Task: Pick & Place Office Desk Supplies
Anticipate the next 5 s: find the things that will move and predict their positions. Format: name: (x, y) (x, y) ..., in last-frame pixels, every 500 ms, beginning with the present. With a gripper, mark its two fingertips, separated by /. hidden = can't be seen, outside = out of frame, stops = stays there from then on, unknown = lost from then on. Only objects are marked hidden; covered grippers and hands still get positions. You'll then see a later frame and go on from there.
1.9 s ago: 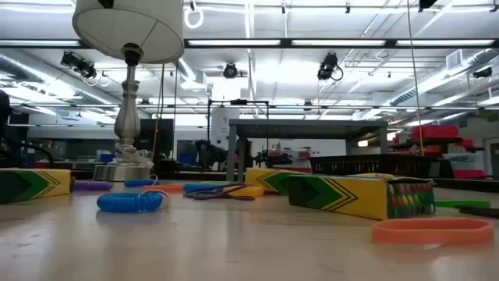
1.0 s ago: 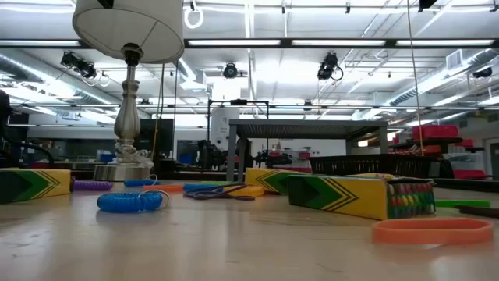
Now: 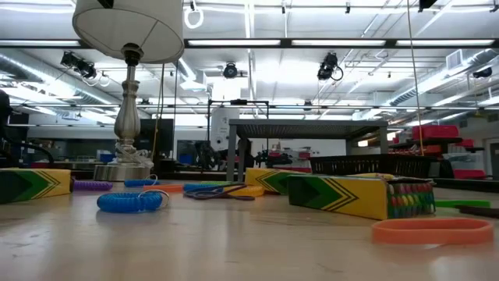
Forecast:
robot's left gripper: outside outside outside (158, 56)/(154, 49) (127, 99)/(103, 84) (113, 87)/(81, 74) (121, 74)/(90, 60) (123, 70)/(91, 53) (124, 68)/(92, 50) (128, 68)/(98, 52) (129, 68)/(98, 53)
robot's right gripper: outside outside (385, 30)/(381, 35) (359, 60)/(350, 67) (385, 108)/(353, 124) (362, 154)/(343, 155) (302, 144)/(297, 145) (281, 155)/(278, 157) (275, 176)/(271, 177) (276, 177)/(276, 177) (269, 118)/(269, 118)

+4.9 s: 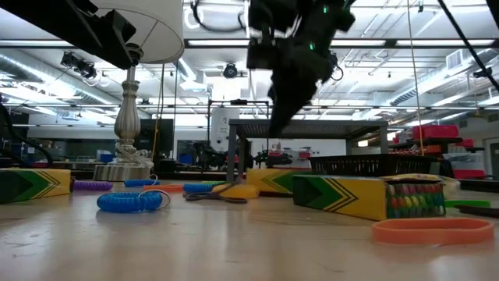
yellow and green crayon box: (282, 182) (282, 183) (282, 185) (283, 186) (282, 186) (277, 177) (271, 183) stops
robot's right gripper: (269, 132)/(269, 132) (280, 131)/(278, 132) (258, 157)/(243, 152) (271, 179)/(253, 176) (262, 179)/(260, 178) (257, 154)/(257, 154) (262, 120)/(261, 120) (245, 152)/(228, 146) (263, 169)/(244, 168) (258, 178)/(239, 176) (251, 178)/(231, 175)

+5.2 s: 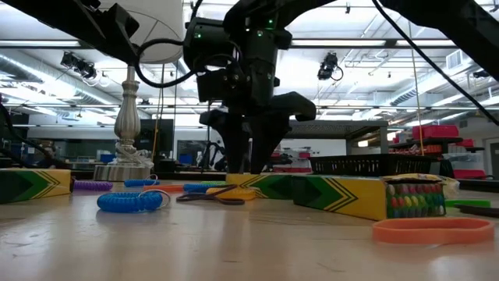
yellow and green crayon box: (268, 187) (268, 186) (268, 185) (280, 181) (288, 165) (278, 155) (278, 155) (278, 155) (290, 137) (314, 107) (344, 127)
yellow and green crayon box: (368, 197) (368, 197) (368, 197) (376, 197) (388, 197) stops
robot's left gripper: (133, 61)/(102, 44) (133, 61)/(101, 44) (134, 60)/(103, 43) (135, 60)/(104, 43) (134, 58)/(104, 43) (135, 56)/(105, 41) (136, 53)/(106, 37) (137, 53)/(106, 36) (137, 52)/(107, 36) (139, 49)/(109, 32) (140, 48)/(110, 30)
robot's right gripper: (254, 190)/(234, 188) (255, 192)/(238, 192) (249, 195)/(249, 195) (268, 162)/(268, 162) (280, 125)/(280, 125) (297, 93)/(297, 93) (290, 96)/(273, 94) (287, 130)/(265, 131) (292, 134)/(285, 132) (324, 80)/(317, 79) (349, 122)/(343, 120)

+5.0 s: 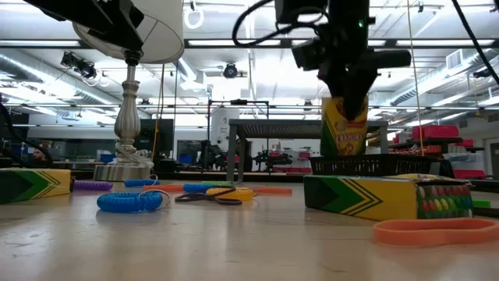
yellow and green crayon box: (344, 127) (338, 152) (334, 160) stops
yellow and green crayon box: (388, 197) (388, 197) (388, 197) (388, 197) (388, 197) (388, 197) (388, 197) (388, 187) (392, 155) (408, 97) (391, 123)
black plastic basket: (373, 173) (363, 173) (357, 173) stops
robot's right gripper: (349, 122)/(343, 120) (340, 147)/(334, 146) (339, 148)/(323, 138) (340, 138)/(327, 129) (341, 72)/(317, 85) (457, 121)/(388, 124) (443, 202)/(385, 170) (412, 206)/(404, 200) (406, 113)/(405, 113) (431, 24)/(431, 24) (400, 77)/(400, 77)

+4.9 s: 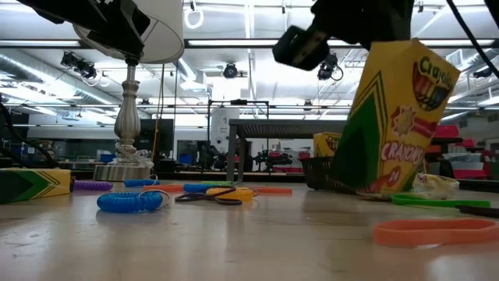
yellow and green crayon box: (395, 119) (376, 142) (385, 149) (405, 116) (375, 60) (386, 106) (408, 148) (392, 150) (380, 151) (383, 151) (384, 151)
robot's left gripper: (140, 50)/(103, 28) (140, 50)/(103, 28) (140, 51)/(103, 28) (142, 47)/(104, 23) (146, 32)/(106, 3) (148, 20)/outside (150, 18)/outside (150, 17)/outside (149, 16)/outside (149, 16)/outside (151, 12)/outside
robot's right gripper: (406, 68)/(406, 68) (395, 110)/(395, 110) (409, 109)/(409, 109) (385, 64)/(385, 64) (377, 11)/(377, 11) (373, 49)/(373, 49) (415, 103)/(415, 103) (371, 111)/(371, 111) (356, 122)/(354, 123) (366, 113)/(343, 125) (360, 61)/(331, 81)

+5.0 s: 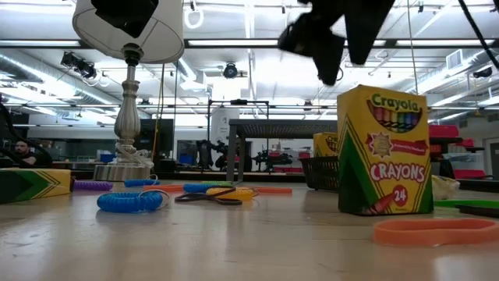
yellow and green crayon box: (384, 151) (385, 151) (387, 151) (388, 151) (388, 151) (383, 141) (375, 126) (343, 85) (343, 129) (336, 150) (332, 158)
black plastic basket: (357, 173) (357, 173) (357, 173) (357, 173) (357, 173) (357, 173) (357, 173) (357, 173) (357, 173) (348, 173) (343, 174)
robot's left gripper: (151, 12)/outside (152, 11)/outside (152, 11)/outside (152, 12)/outside (152, 12)/outside (152, 11)/outside (154, 11)/outside (157, 2)/outside stops
robot's right gripper: (360, 61)/(331, 81) (395, 83)/(359, 98) (395, 96)/(359, 109) (402, 89)/(363, 104) (423, 81)/(371, 105) (399, 125)/(363, 131) (379, 101)/(369, 101) (345, 74)/(340, 73) (355, 122)/(350, 121) (335, 140)/(331, 139) (333, 140)/(322, 132)

